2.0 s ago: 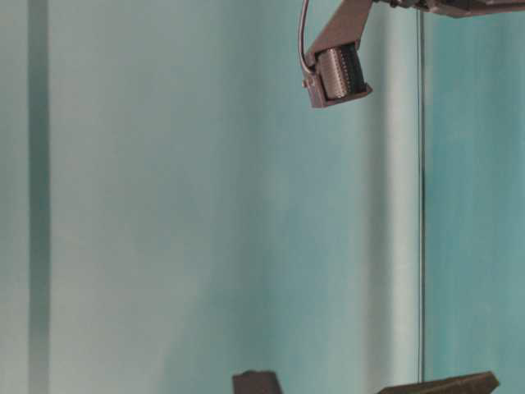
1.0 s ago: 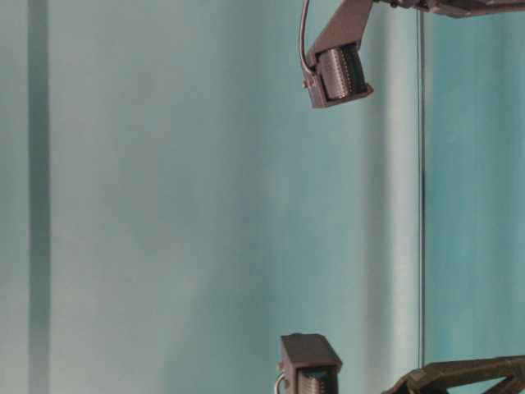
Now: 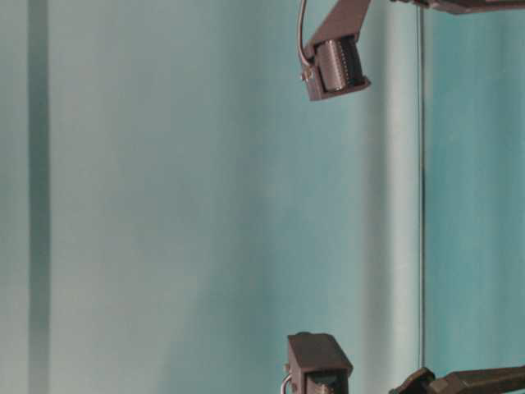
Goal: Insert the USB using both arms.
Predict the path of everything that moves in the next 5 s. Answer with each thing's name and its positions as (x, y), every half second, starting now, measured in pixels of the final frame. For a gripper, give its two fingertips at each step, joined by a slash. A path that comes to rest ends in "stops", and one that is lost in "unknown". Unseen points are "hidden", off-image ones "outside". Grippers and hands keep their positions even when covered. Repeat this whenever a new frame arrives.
black cable with USB plug: hidden hidden (482, 19) (426, 21) (369, 24) (304, 32) (309, 46) (302, 83) (308, 101) (318, 124) (328, 139)
black cable with USB socket: hidden hidden (457, 374) (409, 381) (370, 373) (329, 344) (320, 310) (327, 285) (346, 275) (353, 267) (359, 262)
left gripper: outside outside (450, 369)/(462, 379) (400, 374)/(412, 383) (354, 363)/(381, 372) (309, 326)/(349, 336) (296, 279)/(332, 282) (295, 234)/(335, 238) (307, 207)/(346, 209) (313, 192)/(351, 194) (317, 185)/(355, 188)
right gripper: outside outside (484, 12)/(496, 4) (428, 17)/(441, 7) (367, 21)/(383, 11) (301, 32)/(318, 24) (298, 51)/(323, 42) (292, 90)/(317, 81) (297, 110)/(323, 100) (307, 133)/(333, 123) (318, 148)/(344, 138)

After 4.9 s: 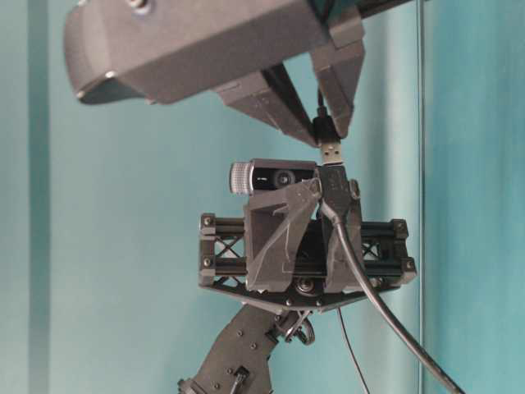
black cable with USB plug: (328, 138) (331, 142) (331, 144) (327, 148) (327, 153) (328, 152) (328, 148) (394, 131) (475, 111) hidden hidden
black cable with USB socket: (358, 262) (364, 262) (363, 260) (359, 259) (360, 261) (360, 260) (357, 257) (416, 227) (489, 191) hidden hidden
left gripper: (316, 185)/(354, 188) (323, 184)/(362, 186) (322, 181)/(361, 183) (315, 175)/(353, 177) (315, 176)/(353, 177) (317, 174)/(355, 176) (316, 168)/(353, 170) (392, 167)/(415, 171) (485, 167)/(493, 174) outside outside
right gripper: (317, 147)/(344, 137) (320, 153)/(347, 143) (321, 153)/(347, 144) (315, 159)/(342, 150) (315, 163)/(343, 155) (315, 162)/(345, 155) (314, 158)/(345, 152) (285, 125)/(309, 119) (248, 85)/(265, 79) (230, 58)/(243, 52) (225, 41)/(238, 34)

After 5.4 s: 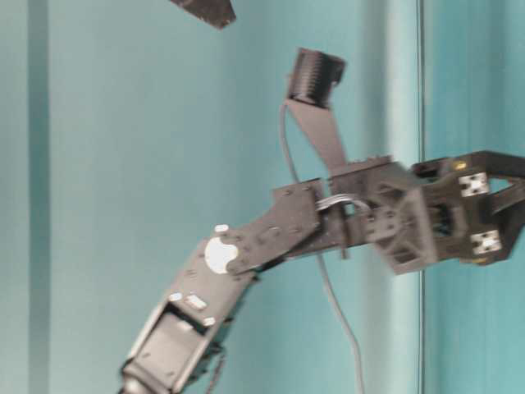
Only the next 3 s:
left gripper: outside (381, 207)/(375, 204) (238, 331)/(232, 331) outside outside outside outside
right gripper: (221, 26)/(233, 19) (216, 1)/(220, 0) (274, 22)/(280, 17) outside outside outside outside

